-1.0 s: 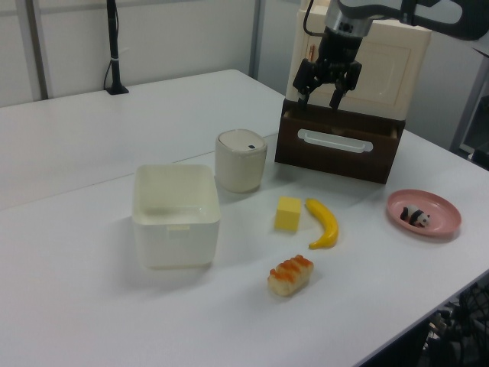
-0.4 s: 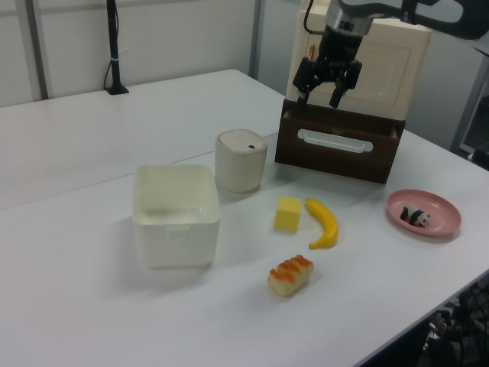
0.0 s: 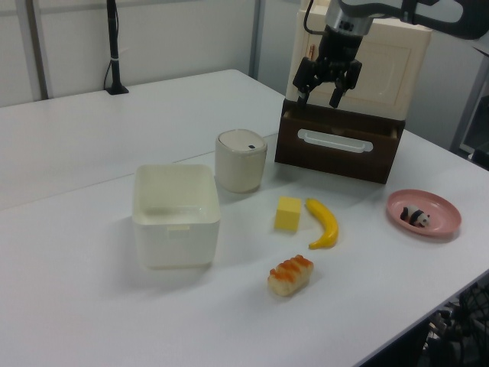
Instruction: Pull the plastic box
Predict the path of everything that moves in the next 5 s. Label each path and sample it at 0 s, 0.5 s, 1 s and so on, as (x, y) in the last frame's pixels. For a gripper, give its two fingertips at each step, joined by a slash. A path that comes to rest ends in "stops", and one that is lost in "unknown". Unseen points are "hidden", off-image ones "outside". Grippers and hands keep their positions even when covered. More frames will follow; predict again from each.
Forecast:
gripper: (333, 107)/(302, 108) (333, 107)/(302, 108) (333, 107)/(302, 108) (333, 107)/(302, 108) (325, 102)/(297, 106) (300, 108)/(296, 124) (261, 128)/(262, 146) (226, 147)/(228, 168) (211, 162)/(214, 184) (203, 185)/(207, 208) (205, 187)/(207, 211)

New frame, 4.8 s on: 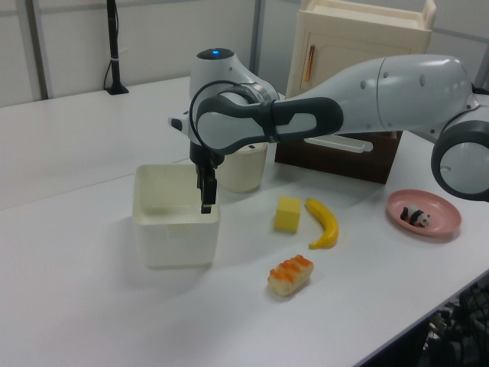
white plastic box: (176, 216) (177, 215) (179, 214) (190, 214) (201, 213) (212, 213) (217, 213) stops
gripper: (203, 188)/(206, 212) (212, 187)/(211, 210) (215, 190)/(214, 213) (227, 186)/(225, 209) (239, 188)/(237, 211) (250, 192)/(248, 215) (254, 188)/(253, 211) (248, 159)/(239, 181) (296, 140)/(272, 153) (339, 112)/(305, 116) (347, 110)/(313, 111)

